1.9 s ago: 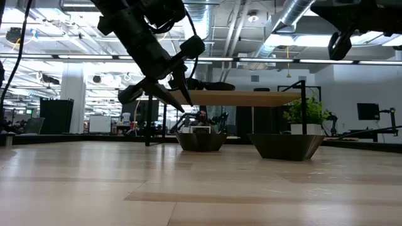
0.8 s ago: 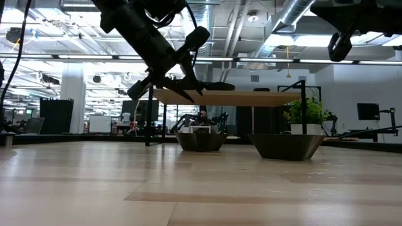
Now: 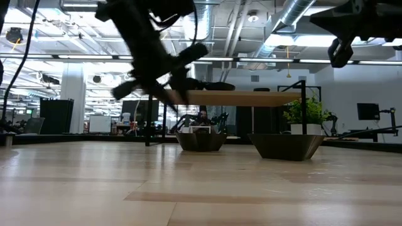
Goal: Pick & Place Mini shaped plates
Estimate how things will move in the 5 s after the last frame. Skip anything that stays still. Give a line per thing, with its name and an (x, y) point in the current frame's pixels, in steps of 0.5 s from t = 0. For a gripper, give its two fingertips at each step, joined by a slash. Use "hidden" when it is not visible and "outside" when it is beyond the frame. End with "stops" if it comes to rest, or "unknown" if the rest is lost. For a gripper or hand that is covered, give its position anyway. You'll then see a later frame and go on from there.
black flower-shaped plate: (201, 142) (201, 142) (202, 142) (203, 142) (200, 142) (198, 143) (198, 143) (198, 143) (198, 143) (199, 143) (205, 117)
robot's left gripper: (182, 114)/(189, 109) (180, 132)/(188, 127) (181, 133)/(188, 128) (181, 134)/(189, 130) (182, 143)/(189, 139) (182, 149)/(190, 144) (182, 148)/(190, 144) (182, 148)/(190, 144) (182, 148)/(190, 144) (185, 147)/(186, 146) (188, 139)/(189, 139)
robot's right gripper: (310, 17)/(310, 17) (310, 22)/(310, 22) (311, 37)/(311, 37) stops

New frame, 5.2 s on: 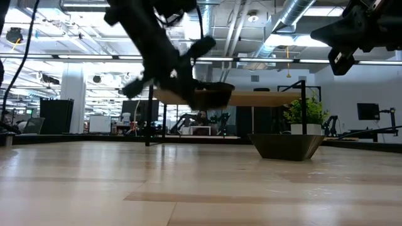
black flower-shaped plate: (208, 100) (203, 39) (195, 37) (193, 43) (195, 44) (196, 45) (193, 42) (185, 40) (190, 55) (184, 68) (182, 73)
robot's left gripper: (194, 110)/(194, 109) (193, 50)/(193, 50) (188, 45)/(189, 44) (187, 49)/(187, 49) (194, 55)/(194, 55) (193, 53)/(193, 52) (194, 49)/(194, 48) (188, 44)/(188, 44) (195, 63)/(195, 62) (180, 73)/(181, 73) (180, 77)/(180, 77)

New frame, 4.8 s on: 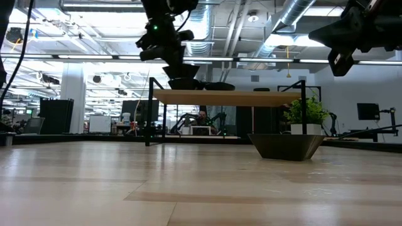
black flower-shaped plate: (181, 72) (185, 75) (188, 77) (185, 78) (186, 78) (187, 77) (188, 77) (189, 76) (188, 79) (187, 83) (187, 83)
robot's left gripper: (178, 75)/(178, 75) (182, 77)/(182, 77) (186, 80)/(186, 80) (182, 82)/(182, 82) (183, 81)/(183, 81) (184, 81)/(184, 81) (185, 81)/(185, 81) (185, 77)/(185, 77) (182, 77)/(186, 75) (180, 61)/(185, 57) (175, 13)/(181, 8)
robot's right gripper: (309, 36)/(309, 36) (309, 36)/(309, 36) (309, 35)/(309, 35) (309, 35)/(309, 35) (309, 35)/(309, 35) (309, 35)/(309, 35) (309, 34)/(309, 34) (309, 35)/(309, 35) (311, 33)/(311, 33) (311, 33)/(311, 33) (328, 38)/(328, 38)

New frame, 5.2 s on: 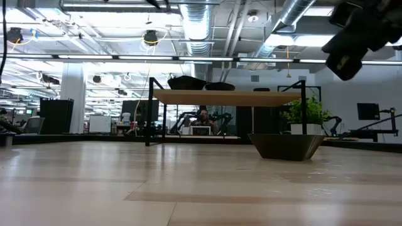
black angular plate: (286, 147) (286, 147) (286, 147) (286, 147) (283, 144) (259, 114) (218, 60) (193, 65) (168, 99) (163, 130) (162, 143)
robot's left gripper: (162, 9)/(168, 4) (127, 35)/(133, 30) (118, 45)/(123, 40) (118, 45)/(123, 40) (118, 45)/(123, 40) (118, 45)/(123, 40) (121, 43)/(126, 37) (126, 37)/(131, 30) (122, 38)/(126, 31) (117, 40)/(121, 32) (118, 39)/(121, 32)
robot's right gripper: (325, 48)/(325, 48) (303, 82)/(303, 82) (305, 115)/(306, 119) (299, 142)/(300, 145) (299, 143)/(299, 143) (274, 111)/(274, 111) (230, 49)/(230, 49) (207, 62)/(207, 62) (184, 102)/(184, 102) (187, 121)/(187, 121) (183, 137)/(184, 138)

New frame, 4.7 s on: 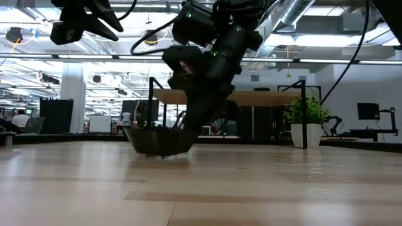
robot's left gripper: (117, 40)/(121, 32) (118, 39)/(121, 32) (119, 38)/(122, 31) (132, 64)/(136, 57) (161, 90)/(166, 83) (147, 123)/(154, 118) (147, 124)/(155, 120) (143, 128)/(151, 124) (140, 137)/(147, 134) (139, 142)/(147, 139) (142, 141)/(144, 140)
robot's right gripper: (185, 135)/(185, 135) (182, 136)/(185, 139) (211, 87)/(216, 94) (281, 35)/(279, 42) (301, 30)/(299, 38) (301, 30)/(299, 38) (302, 4)/(298, 12) (317, 5)/(312, 14) (317, 7)/(312, 16) stops

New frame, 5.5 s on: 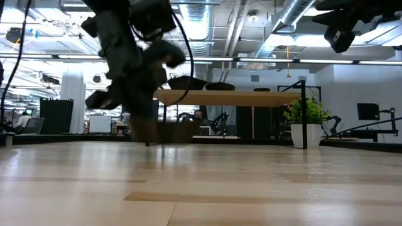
black angular plate: (165, 132) (184, 42) (195, 20) (188, 41) (185, 57) (185, 65) (186, 73) (185, 74) (185, 75) (186, 78) (186, 80)
robot's left gripper: (146, 131)/(147, 130) (175, 41)/(175, 41) (186, 27)/(186, 27) (183, 45)/(183, 45) (176, 59)/(176, 59) (177, 67)/(177, 67) (178, 74)/(178, 74) (178, 75)/(178, 75) (177, 75)/(177, 75) (179, 77)/(179, 77) (177, 80)/(178, 79)
robot's right gripper: (315, 8)/(311, 18) (318, 5)/(314, 14) (322, 24)/(319, 33) stops

